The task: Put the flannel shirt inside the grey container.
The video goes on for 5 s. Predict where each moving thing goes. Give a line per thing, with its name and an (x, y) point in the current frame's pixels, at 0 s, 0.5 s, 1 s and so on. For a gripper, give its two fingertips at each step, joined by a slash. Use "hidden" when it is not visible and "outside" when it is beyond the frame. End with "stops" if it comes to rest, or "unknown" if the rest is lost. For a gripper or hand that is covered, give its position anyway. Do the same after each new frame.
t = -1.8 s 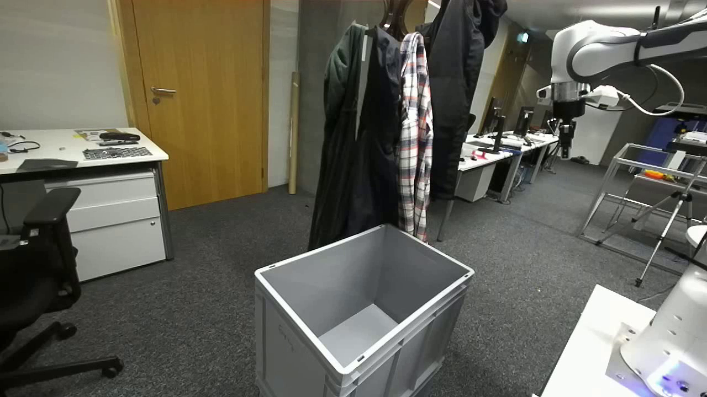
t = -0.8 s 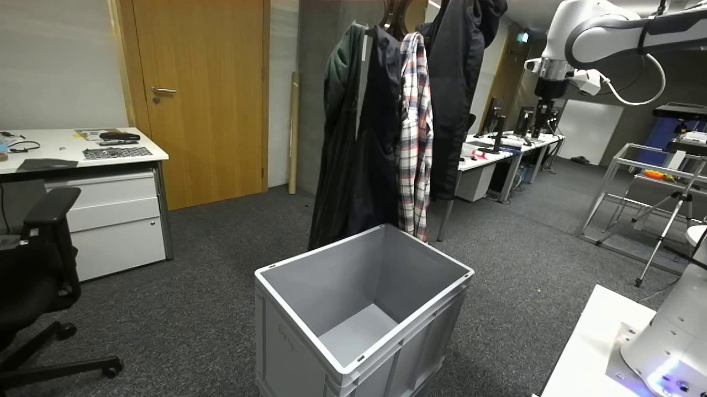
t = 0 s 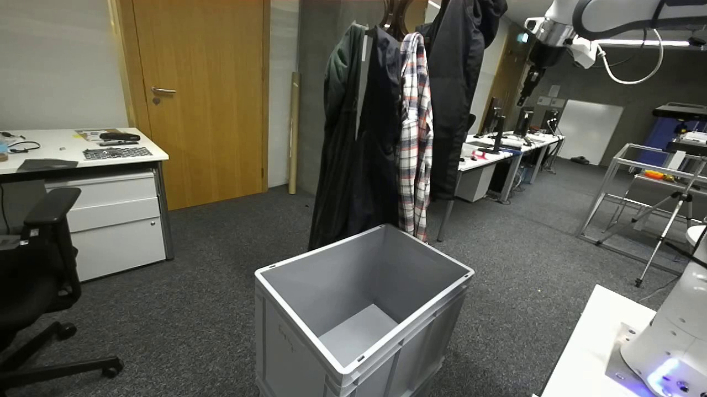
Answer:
gripper: (524, 94)/(519, 106) (523, 74)/(516, 86) (521, 74)/(514, 86) (516, 72)/(506, 83) (504, 64)/(492, 75) (497, 47)/(483, 58) (486, 37)/(471, 47) (472, 32)/(455, 40) (458, 35)/(440, 40) (454, 40)/(437, 45) (446, 37)/(428, 42)

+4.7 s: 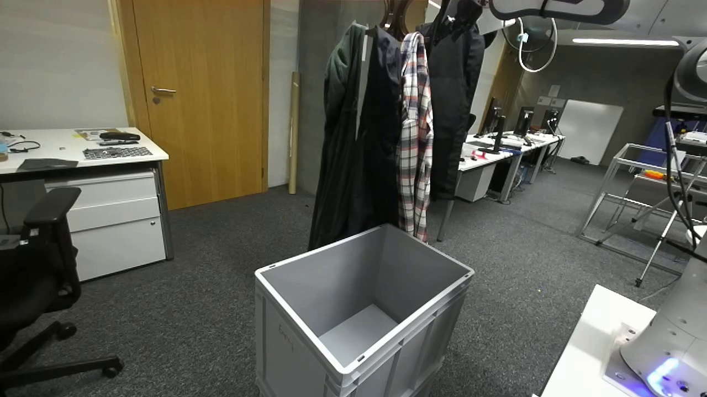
gripper: (453, 40)/(435, 45) (442, 38)/(424, 43) (436, 43)/(418, 47) (435, 46)/(417, 49) (433, 51)/(416, 55) (431, 54)/(416, 57) (424, 57)/(418, 58) (422, 57)/(421, 58) (426, 50)/(424, 50) (433, 29)/(432, 30) (442, 12)/(441, 12)

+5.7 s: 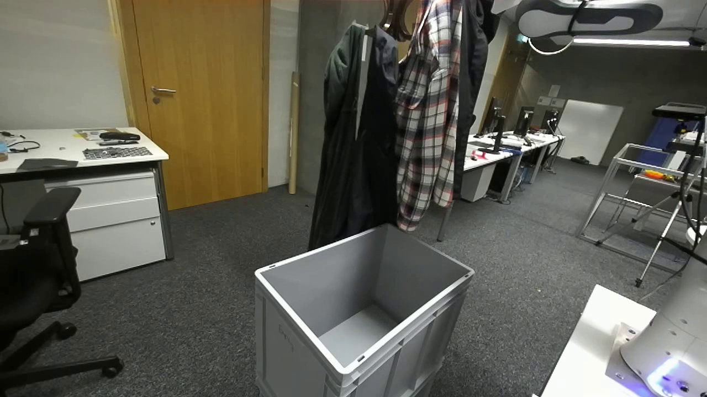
plaid flannel shirt: (429, 115) (429, 115) (432, 117) (436, 121) (442, 125) (444, 134) (438, 145) (435, 148) (438, 157) (411, 168) (413, 172)
gripper: outside outside outside outside outside outside outside outside outside outside (453, 1)/(452, 2)

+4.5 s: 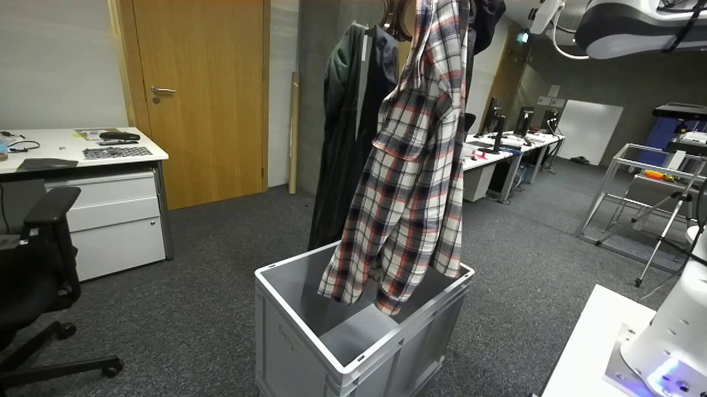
plaid flannel shirt: (411, 168) (412, 172) (418, 183) (413, 200) (415, 218) (416, 232) (416, 243) (417, 256) (417, 268) (415, 276) (413, 281)
gripper: outside outside/(452, 1) (448, 25)/(447, 26) (440, 61)/(439, 62) (444, 89)/(444, 90) (450, 90)/(449, 91) (443, 117)/(443, 118) (447, 150)/(447, 151) (446, 169)/(446, 170) (444, 185)/(444, 186) (435, 197)/(435, 198)

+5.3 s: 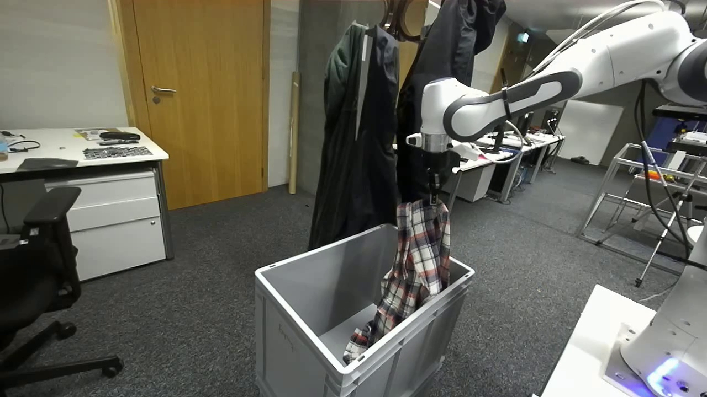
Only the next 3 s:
plaid flannel shirt: (411, 285) (383, 311) (369, 330) stops
gripper: (432, 202)/(433, 204) (427, 189)/(430, 197) (423, 171)/(426, 184) (424, 140)/(427, 154) (425, 114)/(427, 128) (439, 99)/(441, 112) (460, 95)/(462, 105)

